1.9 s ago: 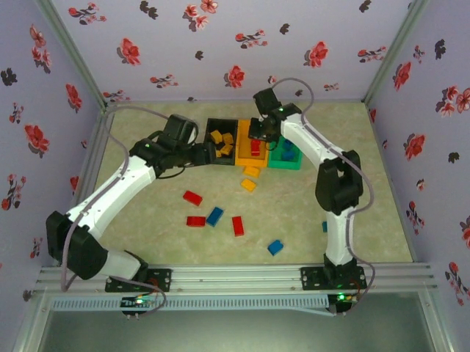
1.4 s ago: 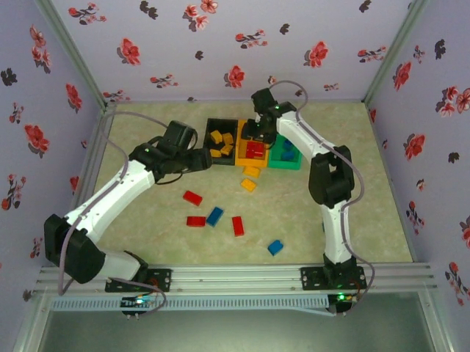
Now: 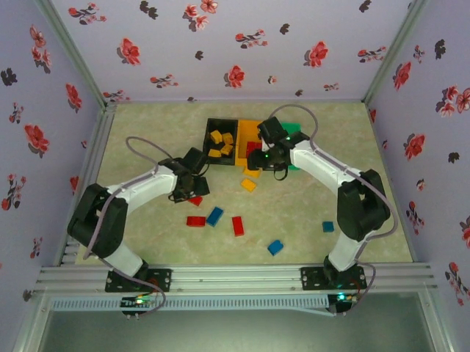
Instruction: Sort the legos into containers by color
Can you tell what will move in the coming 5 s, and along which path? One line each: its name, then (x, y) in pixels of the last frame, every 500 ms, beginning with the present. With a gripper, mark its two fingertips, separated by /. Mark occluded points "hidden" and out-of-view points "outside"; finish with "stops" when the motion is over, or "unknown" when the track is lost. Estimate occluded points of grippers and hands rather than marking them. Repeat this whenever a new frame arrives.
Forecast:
red lego brick: (192, 197) (194, 197) (197, 194) (203, 189) (215, 165) hidden (254, 137) (250, 137) stops
robot's left gripper: (185, 196)/(202, 191) (187, 197)/(202, 193) (192, 196)/(208, 192) (200, 189)/(207, 188) (209, 170)/(216, 169) (230, 138)/(237, 137) (247, 127)/(260, 127) (233, 135)/(249, 134) (213, 146)/(230, 145) stops
robot's right gripper: (252, 166)/(266, 166) (252, 168)/(266, 168) (253, 171)/(268, 171) (256, 169)/(271, 169) (271, 169)/(287, 171) (283, 173)/(300, 175) (287, 181)/(303, 184) (278, 201)/(296, 203) (266, 236)/(287, 235) (265, 245)/(288, 248) (257, 245)/(279, 249)

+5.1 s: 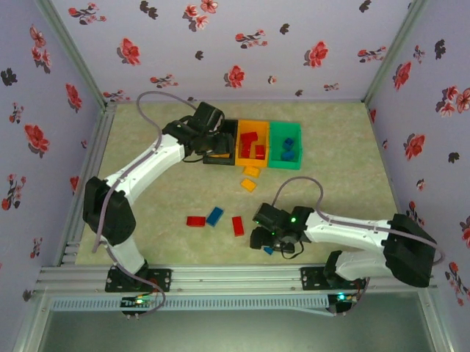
red lego brick: (238, 226) (238, 226) (238, 226) (238, 226) (238, 226) (238, 226) (238, 226) (238, 226) (241, 219) (247, 182) (249, 139)
small blue lego brick: (270, 248) (268, 247) (273, 214) (281, 162) (281, 137) stops
robot's left gripper: (212, 147)/(229, 146) (210, 147)/(227, 145) (209, 147)/(225, 145) (204, 154)/(221, 152) (205, 171)/(222, 169) (217, 200)/(235, 198) (228, 217)/(246, 218) (230, 225)/(246, 225) (239, 222)/(247, 223) (243, 180)/(250, 180) (245, 136)/(254, 136)
robot's right gripper: (257, 244)/(278, 247) (263, 244)/(276, 245) (271, 229)/(278, 230) (279, 155)/(286, 157) (274, 131)/(289, 133) (279, 141)/(295, 144) (277, 152)/(293, 155) (279, 155)/(295, 158) (281, 156)/(298, 159) (286, 156)/(303, 159) (291, 161)/(308, 165)

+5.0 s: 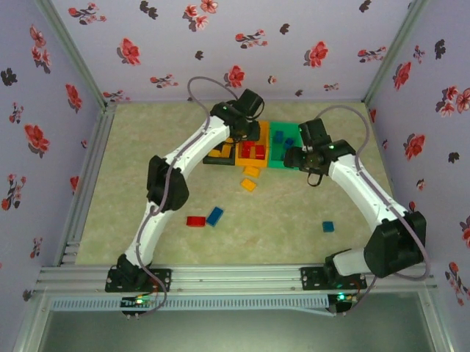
robot's left gripper: (245, 136)/(254, 136) (238, 140)/(253, 140) (195, 137)/(212, 135) (186, 144)/(202, 140) (183, 145)/(199, 141) (181, 145)/(197, 140) (179, 144)/(195, 140) (175, 142)/(192, 137) (171, 152)/(188, 148) (178, 169)/(196, 166) (197, 195)/(215, 196)
robot's right gripper: (291, 161)/(308, 165) (289, 169)/(307, 172) (237, 193)/(253, 185) (196, 217)/(207, 202) (192, 230)/(201, 214) (191, 227)/(200, 212) (195, 222)/(201, 213) (208, 189)/(214, 184) (236, 140)/(243, 139) (244, 135)/(259, 136) (252, 138)/(269, 139)

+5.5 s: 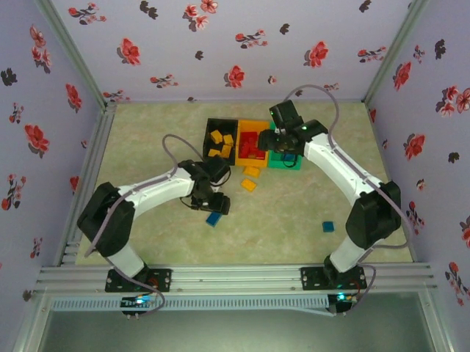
long blue lego brick: (214, 216) (215, 216) (216, 215) (242, 184) (268, 153) (278, 147) (282, 151) stops
robot's left gripper: (207, 209)/(224, 212) (209, 214)/(223, 217) (215, 214)/(222, 216) (242, 175)/(250, 177) (268, 147)/(275, 148) (277, 139)/(289, 139) (270, 139)/(286, 139) (254, 145)/(270, 145) (246, 149)/(262, 150) (243, 153)/(259, 153) (239, 152)/(255, 153)
robot's right gripper: (264, 144)/(282, 146) (271, 146)/(289, 149) (281, 144)/(299, 148) (305, 156)/(324, 162) (310, 182)/(328, 191) (307, 192)/(324, 202) (312, 201)/(330, 216) (316, 214)/(332, 236) (322, 213)/(331, 233) (324, 218)/(328, 229) (324, 207)/(328, 213)

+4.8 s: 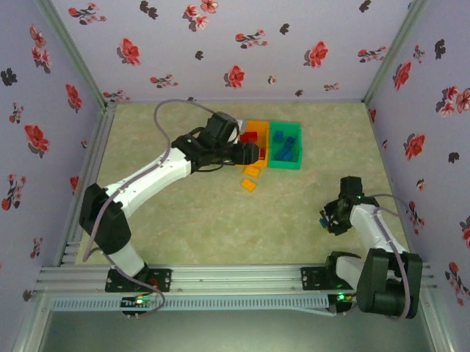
square teal-blue lego brick: (325, 221) hidden (291, 136) (282, 141) (279, 143) stops
yellow lego brick: (248, 185) (248, 185) (248, 185) (248, 185) (248, 185) (248, 185) (248, 185) (251, 184) (245, 176) (237, 166) (229, 157)
robot's left gripper: (241, 153)/(256, 154) (234, 152)/(250, 152) (221, 162)/(238, 161) (219, 165)/(236, 164) (223, 174)/(241, 173) (234, 182)/(251, 183) (238, 187)/(255, 187) (245, 185)/(261, 185) (247, 184)/(254, 184) (242, 178)/(249, 178) (222, 149)/(229, 149)
robot's right gripper: (324, 218)/(327, 225) (319, 164)/(324, 169) (288, 131)/(294, 134) (280, 137)/(292, 140) (280, 136)/(295, 141) (291, 144)/(311, 151) (300, 149)/(320, 157) (299, 153)/(320, 161) (299, 154)/(320, 163) (299, 157)/(319, 166) (291, 156)/(311, 164)

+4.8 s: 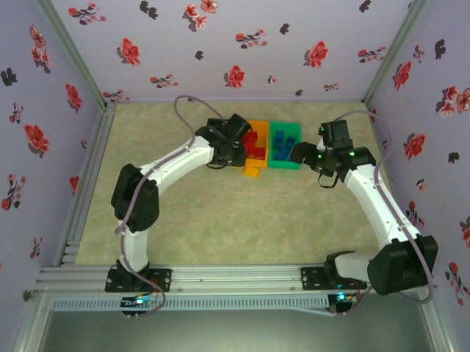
yellow lego brick: (232, 161) (224, 152) (216, 144) stops
yellow lego brick: (251, 171) (251, 171) (251, 171) hidden (250, 173) (250, 175) (251, 175) (247, 168) (228, 138) (222, 142) (222, 143)
robot's left gripper: (232, 160)/(240, 160) (214, 140)/(221, 140) (212, 134)/(226, 133) (197, 134)/(213, 133) (191, 145)/(206, 143) (190, 146)/(205, 144) (188, 147)/(204, 144) (186, 148)/(202, 145) (183, 147)/(199, 145) (179, 148)/(196, 145) (173, 146)/(191, 142)
robot's right gripper: (295, 156)/(315, 164) (281, 161)/(301, 168) (254, 178)/(275, 180) (241, 170)/(262, 170) (238, 169)/(258, 167) (238, 178)/(256, 176) (245, 175)/(253, 174) (247, 171)/(251, 170) (225, 130)/(230, 129) (216, 139)/(232, 137) (245, 129)/(266, 127)

